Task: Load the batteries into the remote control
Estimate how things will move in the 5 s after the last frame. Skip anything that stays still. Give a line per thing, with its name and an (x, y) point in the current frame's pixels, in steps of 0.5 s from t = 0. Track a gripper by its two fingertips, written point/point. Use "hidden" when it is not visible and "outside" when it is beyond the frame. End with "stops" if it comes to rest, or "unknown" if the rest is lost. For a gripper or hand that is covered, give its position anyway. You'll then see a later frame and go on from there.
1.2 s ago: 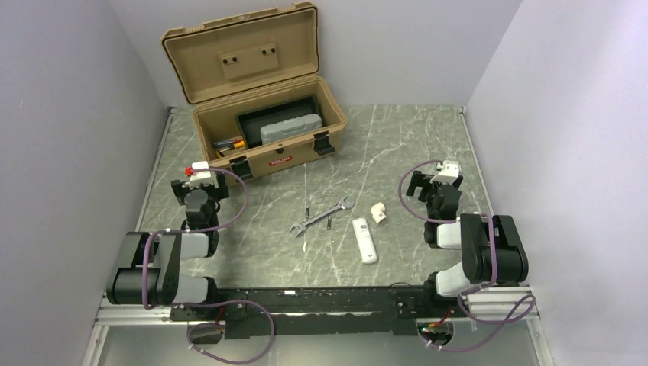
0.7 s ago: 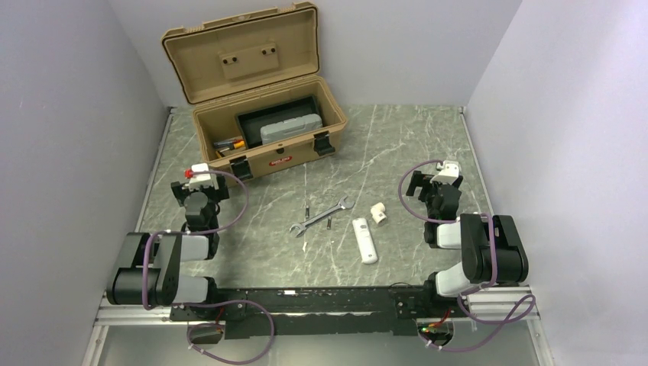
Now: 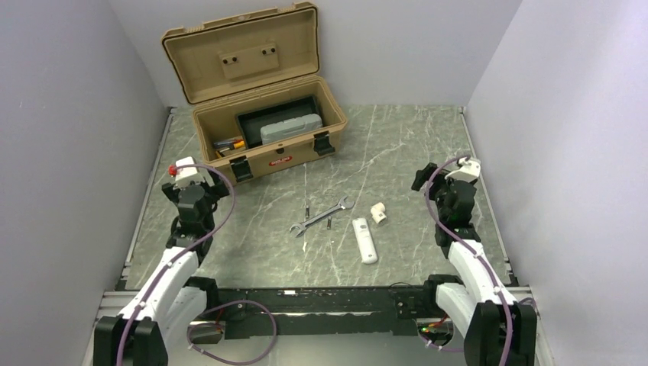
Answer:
white remote control: (364, 241) (364, 241) (364, 241) (364, 241) (364, 241) (364, 241) (364, 241) (360, 242) (344, 255) (333, 262) (328, 264)
robot's left gripper: (185, 187)/(214, 176) (186, 208)/(211, 191) (231, 220)/(258, 212) (253, 224)/(281, 221) (258, 220)/(286, 218) (262, 221)/(290, 219) (262, 222)/(289, 220) (267, 215)/(294, 214) (281, 202)/(304, 203) stops
robot's right gripper: (418, 171)/(445, 180) (416, 178)/(439, 191) (383, 189)/(409, 196) (354, 226)/(381, 224) (358, 247)/(382, 247) (361, 251)/(378, 251) (353, 255)/(369, 254) (353, 256)/(367, 255) (343, 243)/(354, 241) (344, 243)/(350, 242) (341, 248)/(349, 246)

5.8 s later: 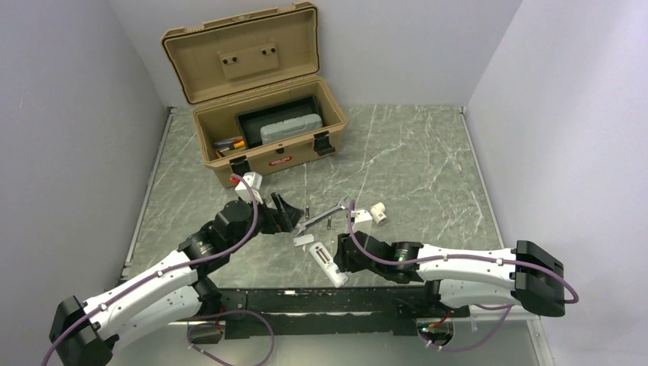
robot's left gripper: (279, 211)/(302, 210) (278, 211)/(302, 211) (279, 211)/(302, 211) (279, 212)/(302, 211) (278, 212)/(302, 211) (279, 214)/(302, 213) (281, 214)/(303, 214) (294, 219)/(312, 230) (294, 213)/(311, 230) (286, 210)/(305, 225) (272, 212)/(293, 221)
robot's right gripper: (334, 258)/(345, 256) (334, 259)/(345, 256) (334, 259)/(345, 256) (326, 271)/(345, 262) (321, 281)/(336, 271) (321, 288)/(337, 279) (329, 287)/(342, 280) (332, 276)/(343, 272) (337, 269)/(355, 264) (320, 271)/(344, 266) (325, 266)/(344, 264)

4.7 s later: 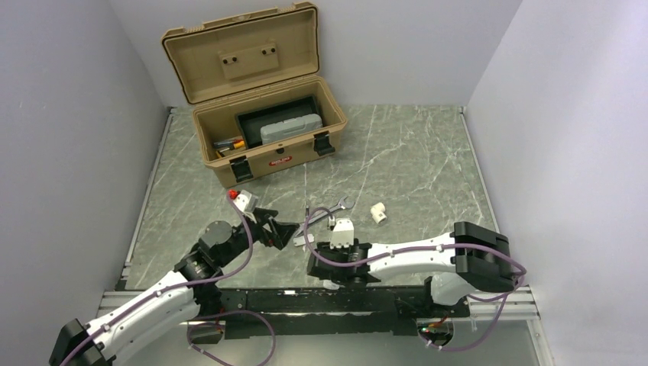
white remote control: (334, 265) (334, 262) (334, 259) (332, 254) (329, 248) (325, 246) (325, 242) (313, 226) (305, 226) (309, 232) (317, 234)
robot's left gripper: (277, 211)/(298, 222) (270, 212)/(291, 220) (273, 214)/(294, 222) (294, 216)/(307, 223) (312, 234)/(321, 234) (323, 230)/(328, 230) (328, 233)/(329, 233) (316, 217)/(318, 219) (303, 214)/(306, 218) (320, 238)/(321, 243) (323, 238)/(324, 242)
robot's right gripper: (324, 267)/(345, 264) (328, 264)/(342, 263) (330, 262)/(344, 260) (329, 255)/(342, 253) (323, 250)/(336, 246) (317, 248)/(330, 243) (314, 249)/(334, 242) (319, 241)/(338, 235) (338, 202)/(356, 210) (325, 208)/(341, 217) (316, 218)/(329, 227)

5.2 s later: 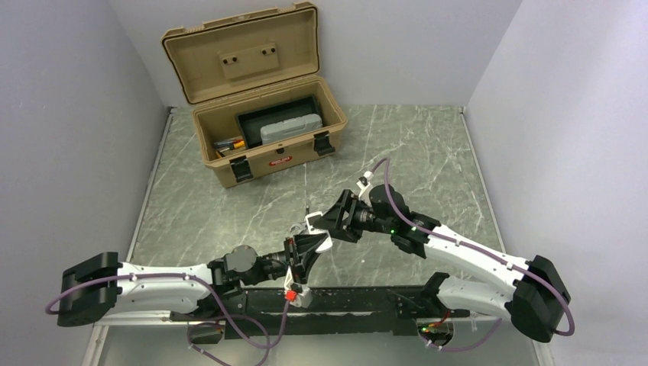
white remote control: (319, 232) (323, 232) (328, 229) (340, 222) (342, 219) (341, 218) (344, 221) (349, 224) (351, 225) (348, 224) (338, 224)
robot's left gripper: (328, 237)/(328, 241) (332, 237)/(333, 241) (328, 224)/(336, 250) (315, 220)/(329, 254) (297, 186)/(324, 198) (316, 215)/(336, 211) (323, 220)/(337, 204) (332, 216)/(336, 211) (333, 216)/(336, 213) (330, 216)/(332, 212) (319, 212)/(322, 210)
robot's right gripper: (314, 224)/(325, 232) (313, 223)/(318, 228) (318, 222)/(320, 224) (334, 210)/(338, 211) (336, 220)/(340, 217) (336, 215)/(341, 211) (337, 215)/(342, 211) (337, 215)/(341, 212) (335, 218)/(342, 213) (327, 228)/(341, 216) (318, 240)/(345, 218)

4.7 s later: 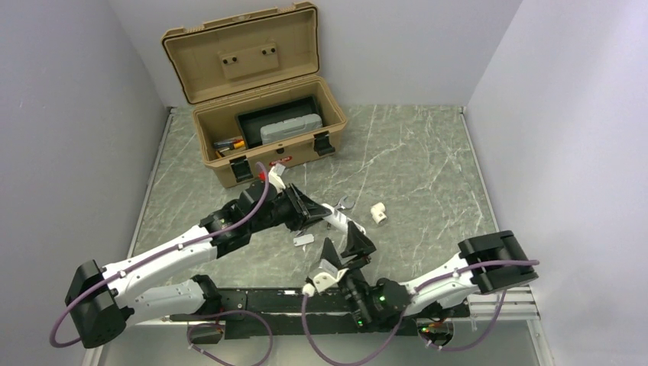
white remote control: (344, 221) (332, 226) (323, 231) (323, 233) (325, 233) (328, 227) (324, 225) (319, 219) (315, 214) (311, 208) (294, 210)
robot's left gripper: (327, 213)/(329, 210) (308, 214)/(311, 213) (310, 222)/(312, 223) (308, 224)/(309, 226) (311, 221)/(312, 223) (315, 214)/(314, 216) (315, 209)/(314, 216) (311, 202)/(312, 209) (308, 187)/(310, 192) (314, 190)/(315, 191) (309, 187)/(309, 187)
robot's right gripper: (325, 237)/(346, 222) (328, 234)/(352, 211) (330, 242)/(345, 219) (330, 245)/(337, 223) (328, 253)/(331, 233) (329, 254)/(330, 241) (326, 248)/(326, 244) (322, 233)/(322, 230) (314, 231)/(315, 230) (309, 232)/(309, 231) (312, 226)/(322, 216)

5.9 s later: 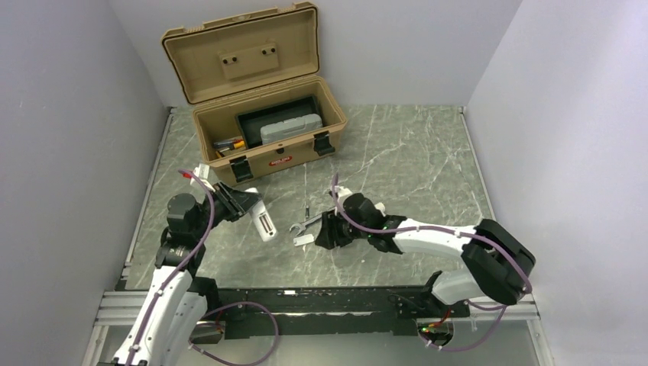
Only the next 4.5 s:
robot's right gripper: (315, 242)/(326, 238) (300, 235)/(309, 230) (304, 232)/(314, 226) (302, 239)/(311, 233) (304, 246)/(314, 239) (300, 242)/(311, 234) (300, 253)/(308, 246) (305, 244)/(315, 237) (296, 253)/(303, 246) (297, 250)/(301, 246)

